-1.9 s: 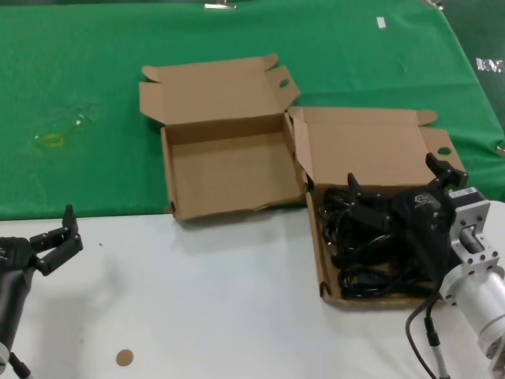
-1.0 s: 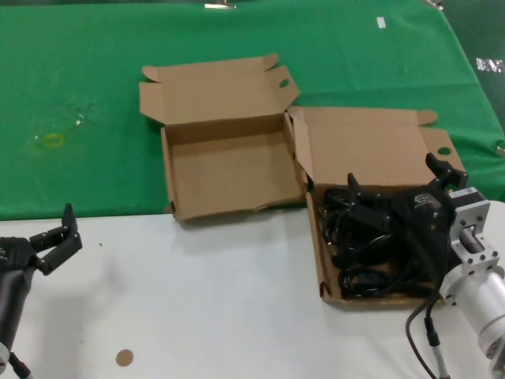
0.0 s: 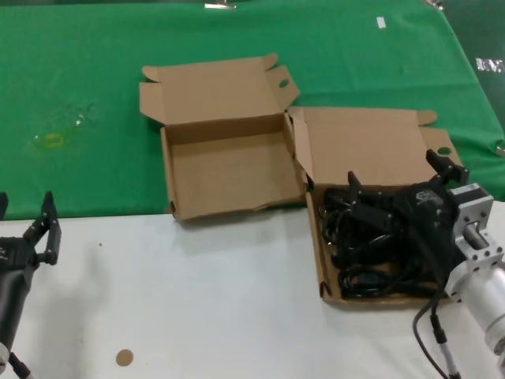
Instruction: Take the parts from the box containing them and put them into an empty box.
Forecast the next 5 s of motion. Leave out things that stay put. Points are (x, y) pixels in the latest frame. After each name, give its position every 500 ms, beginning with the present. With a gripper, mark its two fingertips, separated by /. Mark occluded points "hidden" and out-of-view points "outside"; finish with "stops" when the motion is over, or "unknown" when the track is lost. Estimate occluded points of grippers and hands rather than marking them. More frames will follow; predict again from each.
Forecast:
bundled black power cord: (391, 228) (391, 228) (391, 228) (391, 228) (391, 228) (391, 228) (392, 227) (396, 223) (359, 199) (297, 160) (238, 143)
robot's left gripper: (6, 201)/(53, 198) (20, 197)/(40, 196) (27, 196)/(34, 196) stops
robot's right gripper: (354, 176)/(429, 154) (359, 171)/(424, 125) (377, 192)/(408, 116) (405, 228)/(407, 146) (410, 255)/(399, 179) (401, 256)/(391, 193) (391, 243)/(386, 210) (392, 233)/(390, 219) (382, 201)/(381, 190) (304, 156)/(303, 144) (236, 146)/(235, 135)

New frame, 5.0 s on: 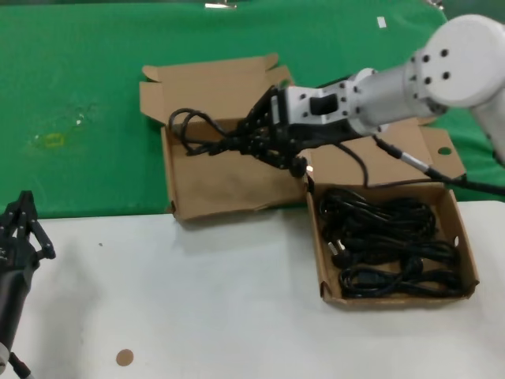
bundled black power cord: (238, 143) (220, 141) (224, 140) (231, 151) (224, 159) stops
robot's left gripper: (27, 196)/(34, 196) (27, 196)/(34, 196) (27, 196)/(34, 196) (27, 196)/(34, 196) (27, 196)/(34, 196) (26, 196)/(34, 196) (20, 197)/(41, 196) (5, 201)/(53, 198) outside/(67, 203) outside/(71, 205) outside/(71, 206)
robot's right gripper: (236, 146)/(235, 135) (217, 144)/(216, 133) (223, 140)/(222, 130) (235, 141)/(233, 125) (238, 139)/(235, 105) (237, 148)/(234, 86) (218, 162)/(233, 92) (221, 166)/(257, 101) (251, 166)/(305, 115) (302, 171)/(369, 137) (352, 179)/(427, 159)

